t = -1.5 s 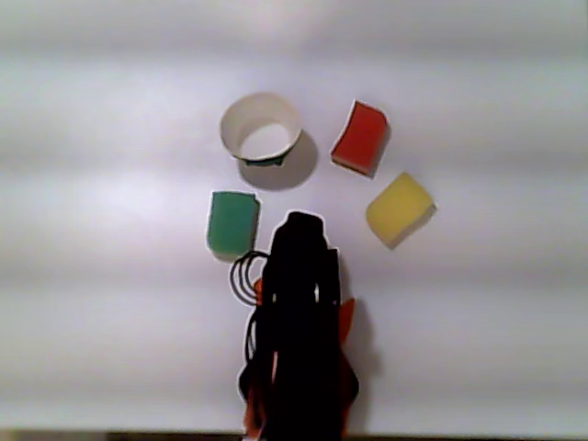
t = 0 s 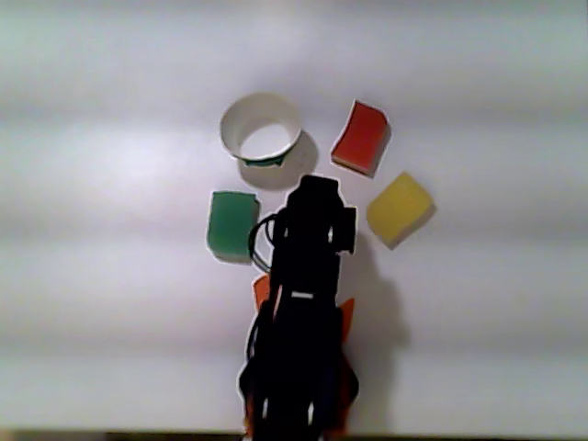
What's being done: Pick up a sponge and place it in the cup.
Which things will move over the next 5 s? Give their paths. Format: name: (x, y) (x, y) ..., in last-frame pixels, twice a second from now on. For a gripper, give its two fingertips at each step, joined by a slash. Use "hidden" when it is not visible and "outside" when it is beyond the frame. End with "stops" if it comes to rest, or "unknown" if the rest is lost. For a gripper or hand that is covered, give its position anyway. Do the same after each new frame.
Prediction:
red sponge: (360, 138) (360, 138) (360, 138) (360, 138) (360, 138) (360, 137) (357, 134) hidden hidden hidden (263, 96)
black robot gripper: (308, 206)/(320, 207) (317, 178)/(341, 181) (327, 151)/(362, 155) (332, 137)/(375, 143) (334, 134)/(382, 142) (336, 131)/(387, 141) (332, 131)/(385, 144) (341, 130)/(381, 140) (327, 123)/(359, 129) (292, 113)/(326, 115) (258, 103)/(292, 101)

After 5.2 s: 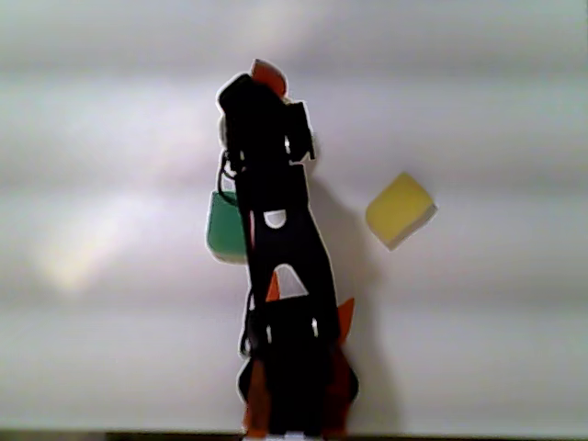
red sponge: (263, 96) (292, 83) (322, 71) (345, 61) (345, 61) (354, 57) (359, 53) (357, 50) hidden hidden (246, 65)
black robot gripper: (244, 99)/(278, 96) (251, 99)/(288, 97) (257, 99)/(298, 98) (270, 85)/(315, 85) (303, 62)/(353, 73) (316, 61)/(358, 81) (325, 44)/(355, 72) (338, 23)/(358, 57) (356, 23)/(365, 57) (306, 17)/(317, 49) (241, 49)/(256, 80)

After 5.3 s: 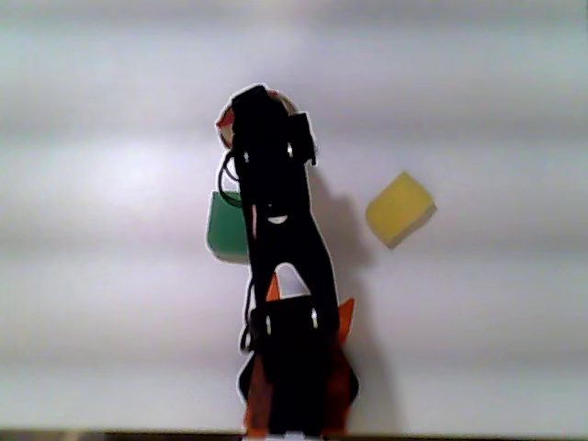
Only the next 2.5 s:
red sponge: (253, 118) (268, 121) (282, 128) (303, 153) (294, 186) (293, 186)
green and white paper cup: (259, 128) (271, 130) (281, 131) (298, 121) (285, 120) (266, 118)
black robot gripper: (249, 101)/(262, 131) (256, 103)/(272, 133) (267, 112)/(285, 143) (314, 179)/(319, 184) (297, 223)/(307, 224) (300, 224)/(310, 225)

